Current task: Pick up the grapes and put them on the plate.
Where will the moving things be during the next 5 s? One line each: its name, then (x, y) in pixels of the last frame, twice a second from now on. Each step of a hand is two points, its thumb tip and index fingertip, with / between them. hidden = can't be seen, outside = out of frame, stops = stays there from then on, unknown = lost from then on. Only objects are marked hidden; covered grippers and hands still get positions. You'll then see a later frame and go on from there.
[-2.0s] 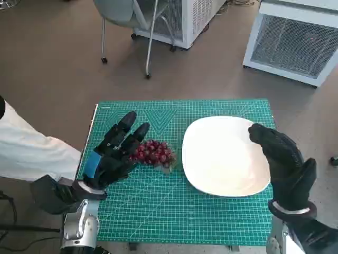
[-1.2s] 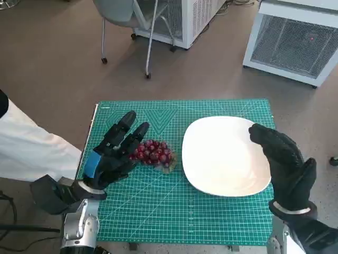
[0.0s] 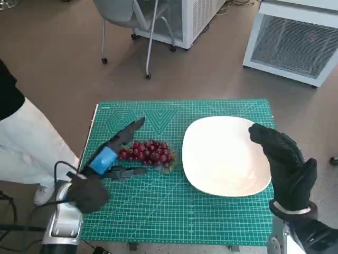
left robot hand: (146, 170)/(144, 119) (149, 174)/(160, 129) (153, 171)/(167, 129) (156, 168)/(171, 131) (154, 165)/(168, 137) (155, 164)/(167, 139) (155, 164)/(165, 140) (154, 163)/(164, 141) (154, 163)/(162, 142) (154, 162)/(162, 142) (155, 159)/(163, 138)

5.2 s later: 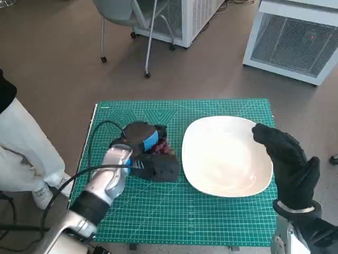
bunch of red grapes: (149, 149) (155, 138) (155, 136) (169, 136) (203, 139) (230, 141) (231, 140) (228, 147) (228, 156) (228, 162) (228, 168)
left robot hand: (155, 158)/(163, 137) (159, 147)/(170, 123) (160, 145)/(171, 121) (174, 145)/(186, 120) (207, 148)/(222, 123) (234, 150)/(253, 124) (234, 149)/(253, 123) (233, 153)/(248, 131) (223, 152)/(234, 126) (205, 145)/(214, 111) (188, 138)/(195, 95)
right robot hand: (315, 158)/(255, 128) (314, 157)/(255, 127) (314, 156)/(254, 127) (314, 156)/(254, 127) (315, 157)/(255, 127) (320, 160)/(260, 129) (324, 163)/(263, 130) stops

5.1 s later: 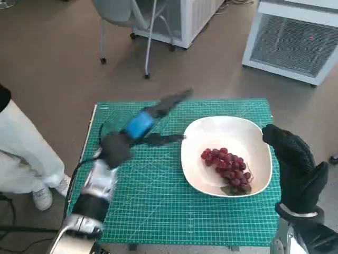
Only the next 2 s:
left robot hand: (184, 137)/(191, 92) (160, 141)/(167, 101) (144, 148)/(152, 113) (141, 156)/(149, 123) (140, 158)/(148, 124)
right robot hand: (324, 164)/(265, 129) (320, 160)/(261, 126) (316, 157)/(257, 125) (311, 155)/(253, 125) (309, 153)/(252, 124)

